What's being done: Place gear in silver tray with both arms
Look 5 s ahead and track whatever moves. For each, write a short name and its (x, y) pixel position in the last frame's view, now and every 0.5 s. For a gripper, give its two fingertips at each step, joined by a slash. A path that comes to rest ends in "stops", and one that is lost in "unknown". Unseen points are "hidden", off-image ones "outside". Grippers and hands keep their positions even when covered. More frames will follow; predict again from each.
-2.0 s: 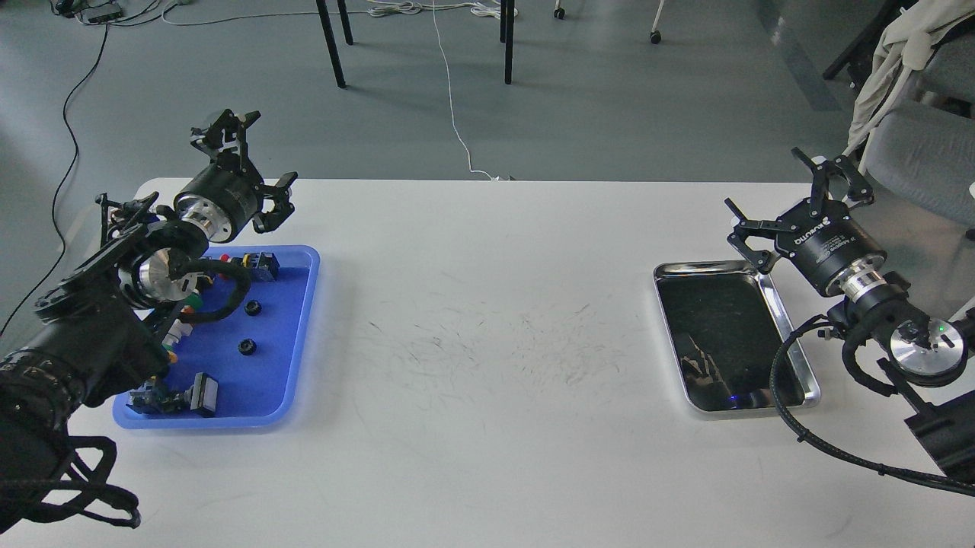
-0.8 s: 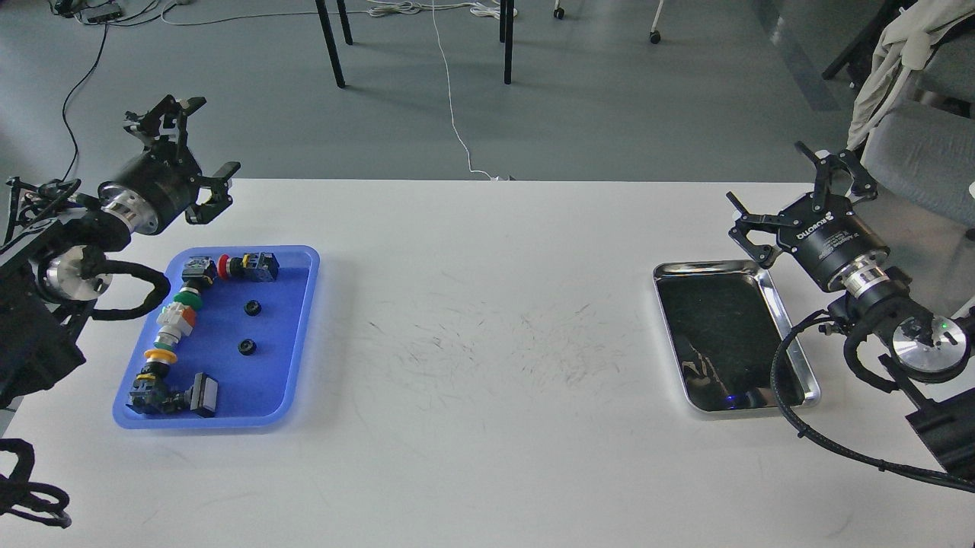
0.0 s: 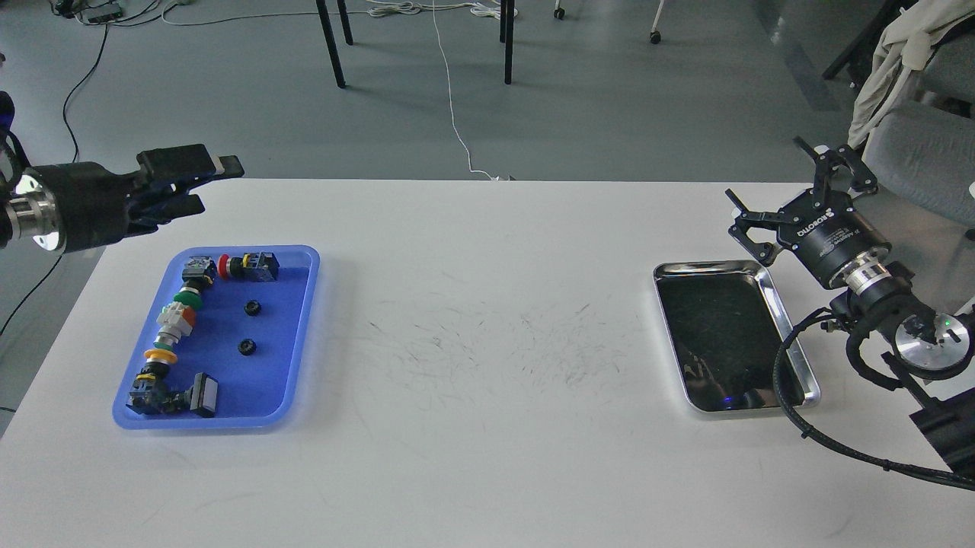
small black gear: (253, 307) hidden (253, 307) (253, 307) (253, 307) (249, 303) (247, 269) (521, 283) (542, 327) (564, 363) hidden
robot's left gripper: (233, 164)/(198, 201) (247, 274)/(195, 277) (268, 312)/(217, 297) (263, 312)/(219, 299) (265, 311)/(229, 302) (248, 314)/(240, 312) (253, 259)/(248, 258) (509, 261)/(504, 259) (542, 319)/(537, 317) (569, 372)/(562, 370) (590, 374)/(555, 363)

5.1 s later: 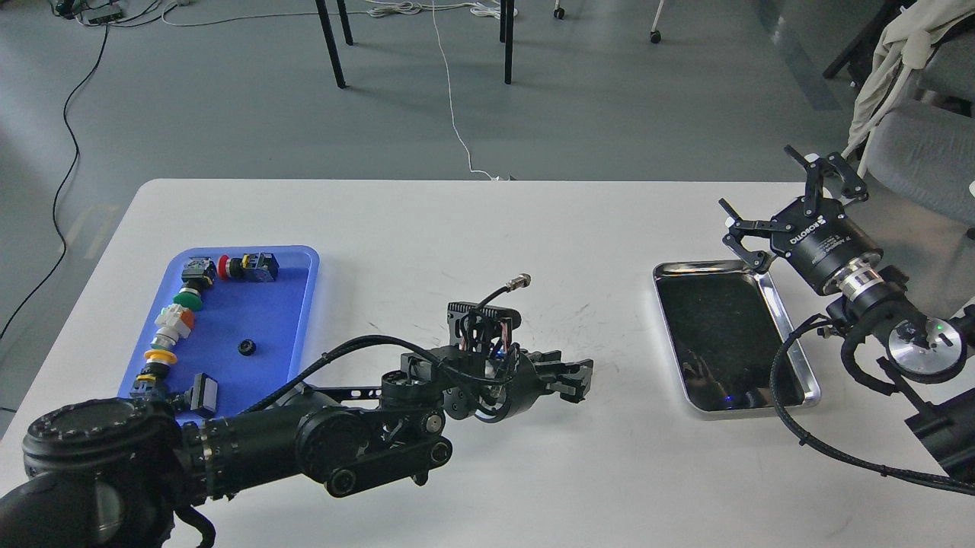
small black gear: hidden hidden (573, 373) (573, 373) (573, 373) (573, 373) (571, 373) (579, 353) (620, 306) (679, 308) (727, 310)
robot's left gripper: (598, 372)/(545, 358) (575, 200)/(530, 230) (345, 77)/(356, 143) (311, 114)/(328, 175) (307, 113)/(324, 175) (307, 109)/(324, 170) stops
robot's right gripper: (786, 150)/(726, 198) (726, 106)/(682, 173) (549, 200)/(588, 244) (549, 359)/(604, 352) (534, 379)/(587, 368) (549, 385)/(597, 369) (553, 381)/(585, 369) (574, 378)/(575, 378) (646, 273)/(648, 273) (731, 294)/(734, 294) (726, 309)/(740, 310)

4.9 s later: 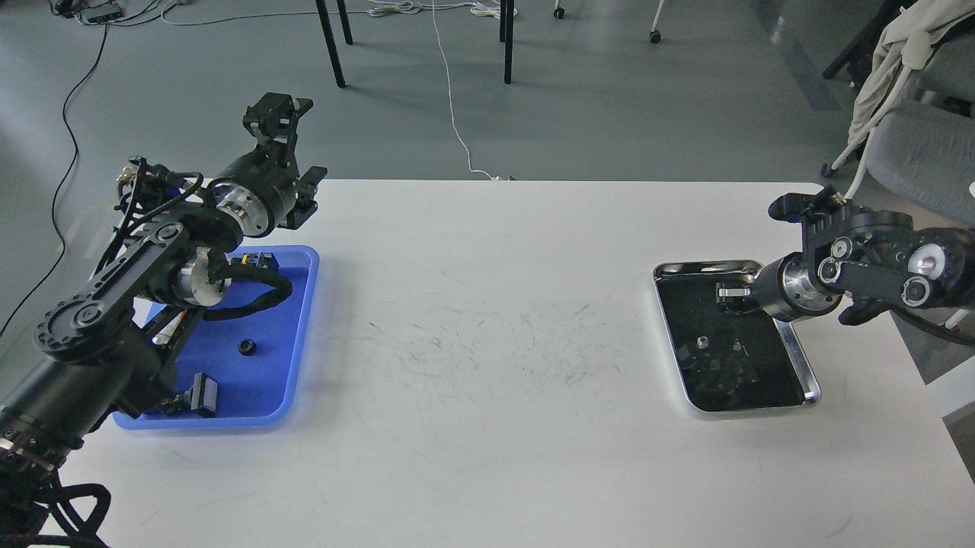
small black gear: (247, 347) (247, 347) (247, 347) (247, 347) (247, 347) (247, 347) (247, 347) (247, 347) (247, 347) (279, 314) (411, 256)
robot's left gripper: (303, 104)/(319, 166) (306, 103)/(322, 165) (302, 102)/(317, 164) (260, 86)/(269, 151) (228, 230)/(182, 259) (248, 325)/(192, 310) (265, 346)/(215, 329) (263, 349)/(228, 336) (259, 359)/(246, 353) (252, 311)/(245, 309) (474, 250)/(467, 248)
robot's right gripper: (731, 309)/(737, 310) (709, 303)/(731, 306) (673, 257)/(725, 271) outside/(757, 75) (850, 158)/(782, 199) (839, 161)/(771, 201) (828, 166)/(761, 205) (824, 163)/(757, 203) (822, 164)/(756, 203) (820, 157)/(753, 197) (843, 156)/(775, 196)

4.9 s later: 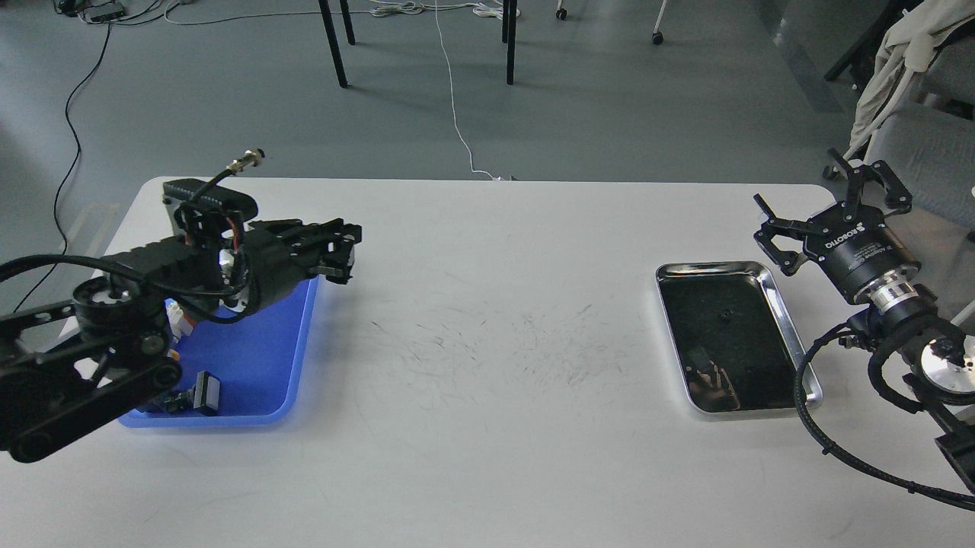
small black gear: (347, 234) (561, 307) (543, 357) (557, 368) stops
robot's left gripper: (367, 232)/(360, 230) (565, 303)/(558, 301) (546, 361)/(538, 359) (576, 366)/(547, 358) (585, 303)/(532, 306) (442, 101)/(421, 155) (321, 80)/(334, 147) (319, 74)/(333, 141) (326, 62)/(341, 130) stops
robot's right gripper: (830, 152)/(762, 194) (853, 164)/(784, 204) (847, 170)/(780, 209) (830, 172)/(766, 213) (736, 124)/(684, 183) (557, 172)/(583, 231) (489, 373)/(548, 364) (529, 383)/(583, 365) (548, 368)/(599, 350) stops

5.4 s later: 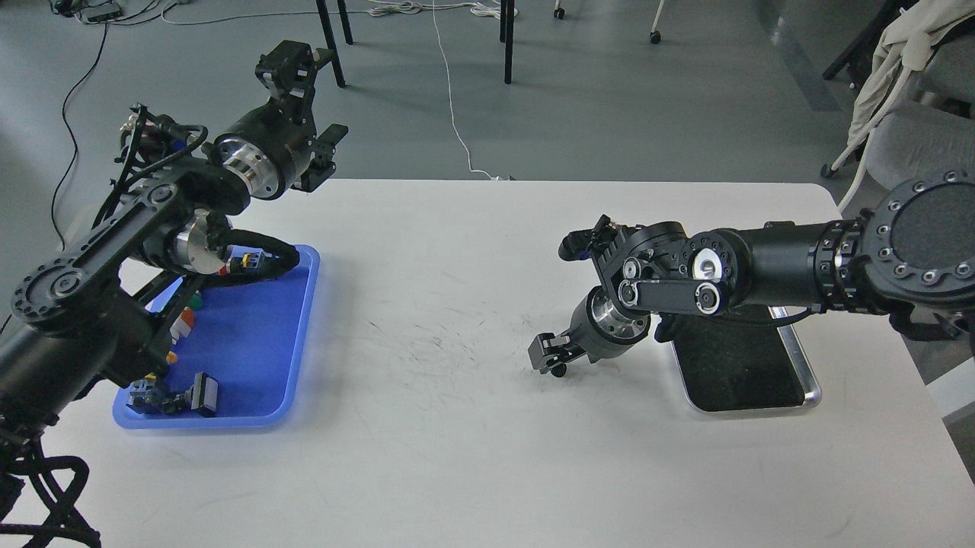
small black gear: (558, 368) (558, 368) (557, 366) (551, 346) (630, 322) (679, 329) (675, 316) (674, 299) (726, 322) (724, 349) (721, 355)
robot's left gripper: (323, 55)/(339, 124) (325, 55)/(340, 124) (325, 54)/(341, 123) (329, 52)/(343, 121) (331, 54)/(345, 123) (337, 59)/(349, 128) stops
robot's right gripper: (543, 366)/(588, 357) (540, 373)/(580, 366) (561, 370)/(563, 369) (556, 350)/(557, 350) (637, 317)/(638, 317) (689, 346)/(690, 346) (664, 316)/(665, 316) (678, 297)/(679, 297) (724, 332)/(725, 332) (717, 352)/(739, 353) (681, 275)/(735, 287)

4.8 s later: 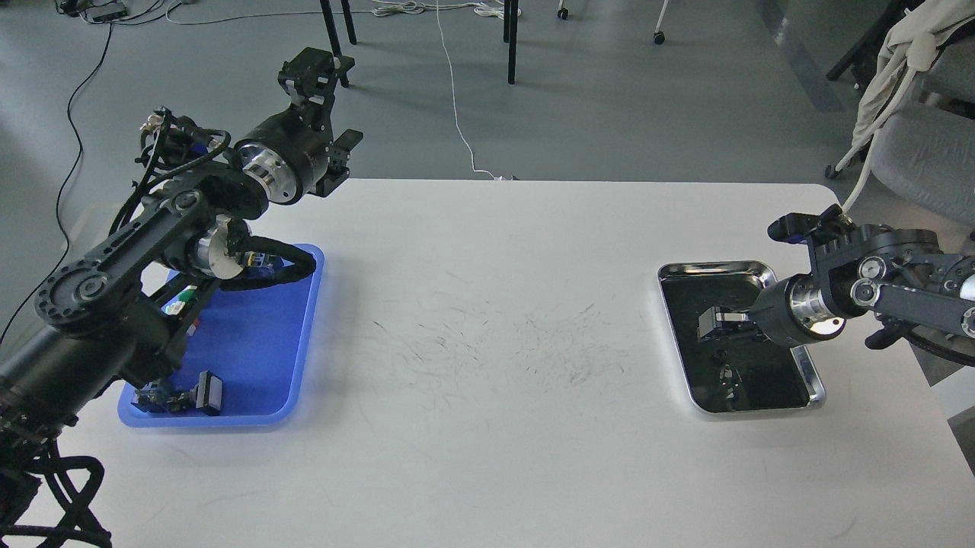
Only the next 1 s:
robot's left gripper: (342, 62)/(353, 129) (338, 57)/(350, 125) (278, 96)/(304, 157)
robot's right gripper: (691, 327)/(746, 333) (710, 79)/(738, 130) (809, 54)/(745, 113)

